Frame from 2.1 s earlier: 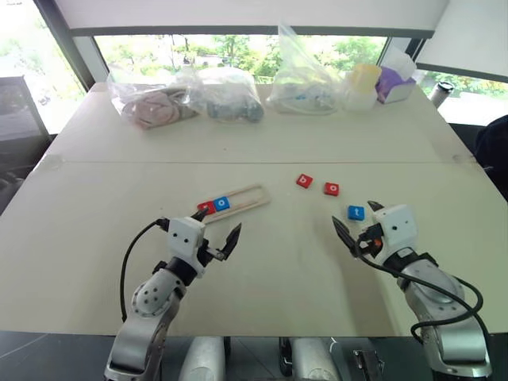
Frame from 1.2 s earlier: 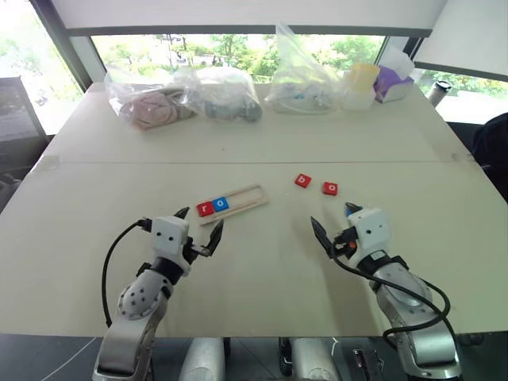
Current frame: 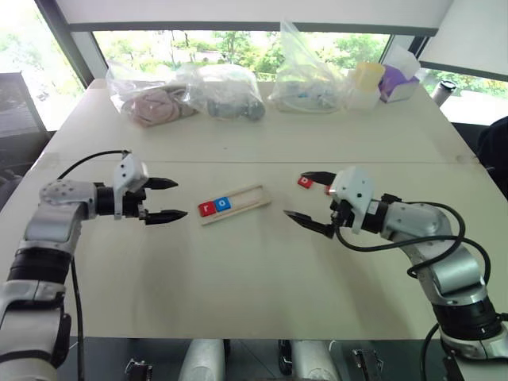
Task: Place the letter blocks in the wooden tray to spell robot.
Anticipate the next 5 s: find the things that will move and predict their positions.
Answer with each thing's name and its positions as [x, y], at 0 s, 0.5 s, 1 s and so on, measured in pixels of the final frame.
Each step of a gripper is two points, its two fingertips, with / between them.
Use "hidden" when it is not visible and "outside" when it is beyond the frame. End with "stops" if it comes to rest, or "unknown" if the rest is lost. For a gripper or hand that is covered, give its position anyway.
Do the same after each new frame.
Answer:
wooden tray: [233, 205] [233, 205] [233, 205] [233, 205] [240, 209] [269, 224] [290, 246] stops
red letter r block: [207, 209] [207, 209] [207, 209] [208, 210] [215, 213] [241, 223] [261, 242] [262, 245] stops
blue letter o block: [222, 204] [222, 204] [222, 204] [223, 205] [229, 209] [257, 222] [278, 242] [279, 244] stops
left gripper: [179, 185]/[188, 214] [196, 192]/[203, 220] [206, 199]/[213, 227] [206, 199]/[215, 225] [214, 204]/[221, 228] [242, 212]/[245, 240] [263, 231]/[262, 260] [264, 236]/[264, 262] [265, 229]/[264, 262] [264, 231]/[264, 266] [263, 231]/[265, 267]
right gripper: [283, 210]/[301, 175] [282, 217]/[301, 181] [281, 220]/[301, 185] [276, 218]/[296, 183] [275, 218]/[295, 182] [278, 213]/[299, 177] [281, 216]/[304, 181] [282, 219]/[305, 185] [282, 218]/[304, 184] [280, 217]/[303, 182] [279, 216]/[301, 181]

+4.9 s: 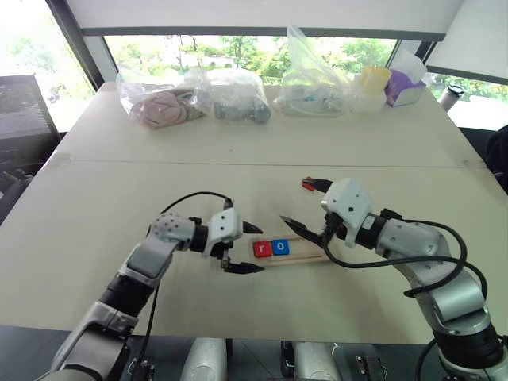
wooden tray: [291, 249] [292, 249] [291, 247] [287, 246] [283, 245] [282, 245] [280, 245] [279, 245] [279, 245] [282, 244] [284, 245]
red letter r block: [262, 249] [263, 248] [261, 246] [258, 245] [253, 245] [251, 245] [250, 245] [248, 246] [248, 246] [252, 245] [253, 246]
blue letter o block: [280, 247] [281, 246] [279, 244] [275, 243] [271, 243] [269, 243] [268, 243] [266, 243] [267, 243] [269, 242] [271, 243]
red letter b block: [310, 183] [310, 183] [308, 183] [304, 182] [299, 181] hidden hidden hidden [335, 201] [361, 248] [359, 244]
left gripper: [264, 233]/[265, 269] [260, 223]/[264, 258] [258, 220]/[262, 254] [243, 211]/[250, 244] [223, 198]/[234, 229] [221, 195]/[237, 224] [218, 193]/[239, 221] [219, 194]/[240, 220] [235, 200]/[253, 230] [243, 202]/[260, 233] [240, 199]/[257, 230]
right gripper: [279, 216]/[302, 181] [279, 215]/[300, 180] [279, 215]/[300, 180] [277, 204]/[303, 175] [277, 186]/[308, 167] [277, 180]/[311, 169] [278, 175]/[312, 171] [296, 183]/[312, 180] [329, 201]/[345, 194] [354, 253]/[368, 240] [351, 250]/[369, 229]

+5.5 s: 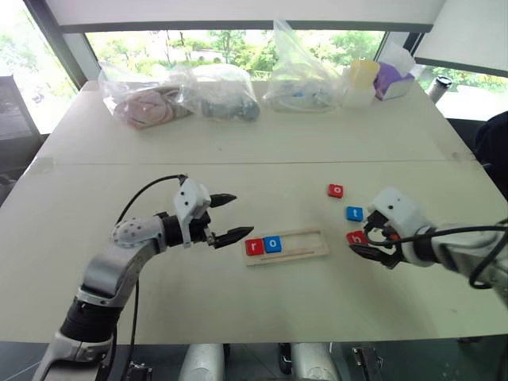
red letter b block: [356, 239] [357, 239] [356, 239] [356, 238] [333, 225] [298, 238] [287, 240] stops
left gripper: [237, 197]/[255, 227] [233, 202]/[248, 235] [228, 206]/[240, 240] [222, 210]/[233, 245] [222, 215]/[231, 253] [224, 221]/[231, 260] [225, 217]/[234, 256] [227, 220]/[235, 259] [225, 218]/[235, 256] [231, 213]/[241, 252] [237, 208]/[247, 248]
right gripper: [348, 246]/[370, 218] [355, 251]/[365, 220] [355, 252]/[358, 222] [355, 253]/[352, 224] [334, 233]/[333, 215] [299, 246]/[296, 229] [289, 248]/[286, 230] [288, 248]/[285, 229] [290, 252]/[281, 217] [303, 218]/[315, 198] [317, 185]/[349, 180]

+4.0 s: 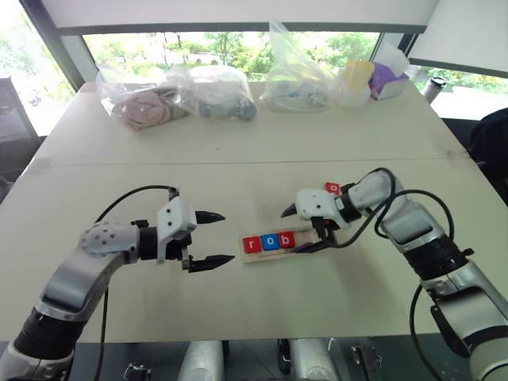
red letter o block: [332, 189] [332, 189] [332, 189] [339, 188] [348, 187] [360, 195] [362, 222] [362, 242] stops
left gripper: [225, 218]/[235, 256] [231, 213]/[241, 252] [237, 208]/[247, 248] [240, 201]/[251, 239] [244, 198]/[257, 234] [250, 194]/[262, 231] [253, 194]/[265, 231] [256, 194]/[268, 232] [254, 194]/[267, 232] [252, 195]/[266, 233] [250, 205]/[260, 244]
right gripper: [290, 252]/[281, 217] [303, 218]/[315, 198] [317, 185]/[349, 180] [327, 187]/[354, 181] [339, 189]/[360, 182] [349, 199]/[369, 189] [345, 224]/[370, 208] [341, 237]/[365, 211] [352, 253]/[361, 223] [364, 269]/[357, 234] [360, 263]/[356, 234]

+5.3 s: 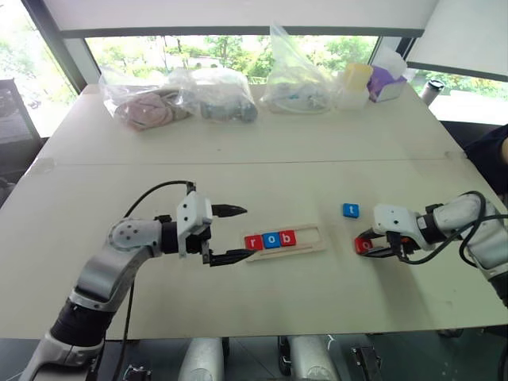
red letter o block: [363, 245] [325, 240] [307, 236] [305, 234] [305, 233] [301, 233] stops
right gripper: [360, 255]/[358, 237] [324, 249]/[321, 231] [307, 245]/[302, 228] [303, 243]/[299, 226] [301, 239]/[297, 219] [295, 230]/[292, 200] [293, 224]/[292, 190] [292, 223]/[291, 189] [307, 218]/[310, 184] [329, 205]/[348, 180] [337, 206]/[369, 191]

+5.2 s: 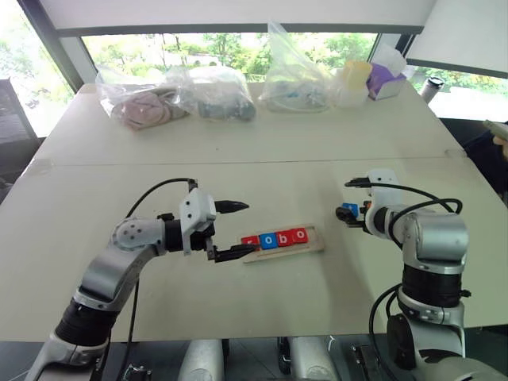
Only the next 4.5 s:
blue letter t block: [350, 210] [353, 210] [353, 242] [353, 237] [354, 235] [352, 233] [353, 233] [351, 232] [342, 225] [325, 230]
right gripper: [337, 210]/[371, 199] [345, 212]/[363, 206] [345, 244]/[361, 234] [348, 235]/[365, 218] [354, 228]/[372, 201] [359, 251]/[362, 216] [353, 252]/[354, 218] [347, 245]/[347, 220] [339, 235]/[338, 216] [323, 240]/[321, 221]

